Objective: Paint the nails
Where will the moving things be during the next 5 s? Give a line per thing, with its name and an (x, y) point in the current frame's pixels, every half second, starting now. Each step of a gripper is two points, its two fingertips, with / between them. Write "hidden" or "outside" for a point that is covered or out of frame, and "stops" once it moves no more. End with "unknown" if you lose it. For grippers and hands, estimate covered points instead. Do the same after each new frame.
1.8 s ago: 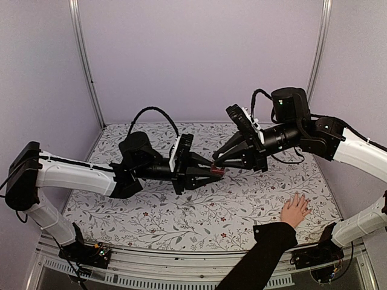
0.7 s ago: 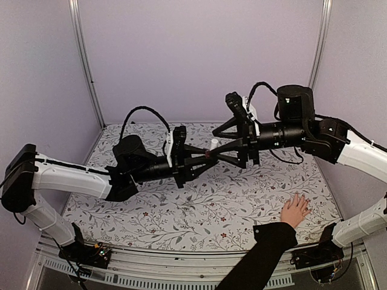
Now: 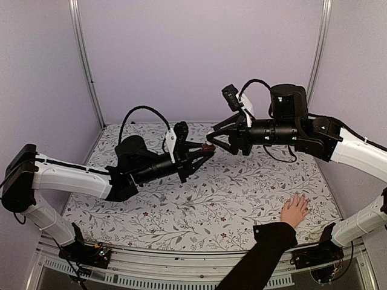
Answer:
red nail polish bottle: (208, 147) (208, 147) (207, 147) (208, 147) (210, 150) (211, 161) (213, 172) (215, 175) (215, 177) stops
white brush cap: (210, 138) (210, 138) (210, 137) (210, 138) (212, 141) (216, 154) (219, 166) (221, 169) (222, 171) stops
robot's left gripper: (210, 148)/(212, 152) (209, 148)/(212, 152) (209, 147)/(212, 152) (209, 148)/(212, 152) (211, 149)/(214, 154) (214, 163)/(216, 168) (217, 174)/(218, 180) (218, 175)/(219, 181) stops
robot's right gripper: (208, 138)/(214, 129) (206, 137)/(209, 134) (205, 140)/(208, 136) (207, 140)/(208, 137) (206, 144)/(211, 137) (213, 151)/(218, 142) (217, 169)/(221, 162) (219, 173)/(222, 168) (221, 173)/(222, 170) stops

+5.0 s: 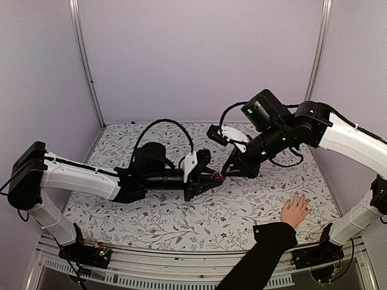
red nail polish bottle: (218, 178) (219, 180) (221, 178) (223, 178) (223, 177) (220, 173) (213, 159) (211, 150) (209, 148) (209, 152) (208, 164)
white brush cap: (224, 172) (226, 173) (227, 172) (229, 170) (229, 170) (224, 166) (215, 150) (212, 140) (210, 138) (210, 142) (210, 152)
robot's left gripper: (220, 175)/(221, 181) (221, 178)/(222, 184) (223, 177)/(223, 182) (224, 176)/(225, 182) (225, 175)/(226, 181) (222, 175)/(223, 180) (214, 157)/(216, 162) (211, 148)/(214, 152) (210, 148)/(213, 151) (212, 151)/(214, 155) (213, 165)/(212, 171)
robot's right gripper: (222, 174)/(223, 171) (223, 176)/(224, 173) (225, 175)/(226, 171) (226, 174)/(227, 171) (227, 174)/(228, 170) (219, 169)/(225, 151) (223, 141)/(234, 130) (209, 139)/(220, 131) (206, 138)/(211, 134) (209, 138)/(211, 136) (210, 149)/(211, 146)

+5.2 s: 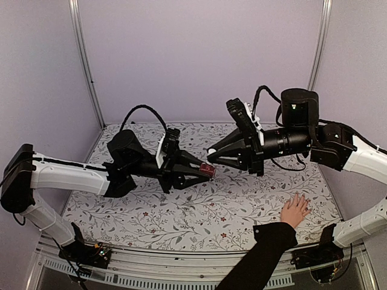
red nail polish bottle: (207, 170) (207, 169) (207, 170) (209, 179) (212, 184) (212, 183) (213, 182) (213, 182) (216, 178) (218, 177) (220, 176)
white brush cap: (210, 156) (210, 156) (210, 158) (215, 170) (218, 176) (219, 176) (219, 175) (219, 175) (222, 171) (224, 170) (226, 169)
robot's left gripper: (211, 171)/(209, 178) (211, 170)/(209, 176) (211, 168)/(209, 174) (212, 179)/(210, 185) (215, 184)/(213, 190) (216, 184)/(214, 190) (216, 182)/(215, 188) (216, 182)/(215, 188) (219, 178)/(218, 184) (221, 177)/(221, 183) (222, 178)/(222, 183)
robot's right gripper: (209, 155)/(209, 152) (209, 158)/(208, 153) (211, 172)/(211, 152) (219, 180)/(218, 160) (220, 182)/(220, 168) (218, 181)/(219, 174) (218, 181)/(219, 174) (218, 179)/(219, 175) (221, 175)/(222, 171) (223, 175)/(224, 171) (225, 176)/(226, 172)

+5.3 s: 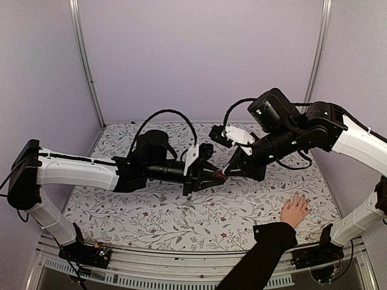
red nail polish bottle: (221, 176) (221, 176) (220, 177) (219, 177) (216, 174) (211, 166) (198, 140) (181, 107) (176, 96) (174, 95) (175, 98)
white brush cap: (227, 169) (228, 168) (229, 167) (229, 166) (248, 157) (279, 157) (296, 167) (301, 178) (301, 183) stops
robot's left gripper: (223, 174)/(223, 180) (222, 173)/(223, 179) (222, 175)/(222, 181) (221, 176)/(221, 181) (217, 176)/(217, 182) (213, 171)/(214, 176) (197, 137)/(199, 140) (180, 105)/(183, 108) (174, 95)/(178, 97) (173, 98)/(176, 101) (175, 100)/(178, 102)
robot's right gripper: (226, 173)/(227, 169) (226, 171)/(227, 167) (227, 172)/(228, 168) (227, 172)/(228, 169) (241, 156)/(243, 153) (283, 157)/(285, 156) (295, 161)/(298, 161) (299, 181)/(302, 182) stops

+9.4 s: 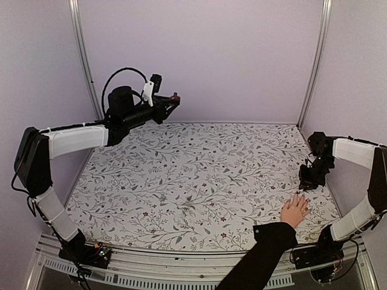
red nail polish bottle: (175, 98) (176, 101) (177, 102) (177, 102) (177, 103) stops
white brush cap: (302, 187) (303, 185) (304, 181) (302, 183) (301, 184) (302, 184) (302, 185) (302, 185) (302, 179) (303, 179) (304, 183)
robot's left gripper: (175, 101)/(177, 102) (176, 103)/(178, 105) (176, 104)/(179, 106) (177, 105)/(180, 106) (177, 105)/(180, 106) (177, 105)/(180, 106) (177, 105)/(180, 106) (177, 106)/(180, 108) stops
robot's right gripper: (302, 187)/(304, 188) (302, 185)/(305, 186) (302, 181)/(305, 182) (302, 182)/(305, 183) (301, 184)/(303, 185) (301, 185)/(303, 186) (302, 185)/(304, 186) (301, 185)/(304, 186) (301, 178)/(303, 179) (302, 177)/(305, 177) (303, 182)/(306, 183)

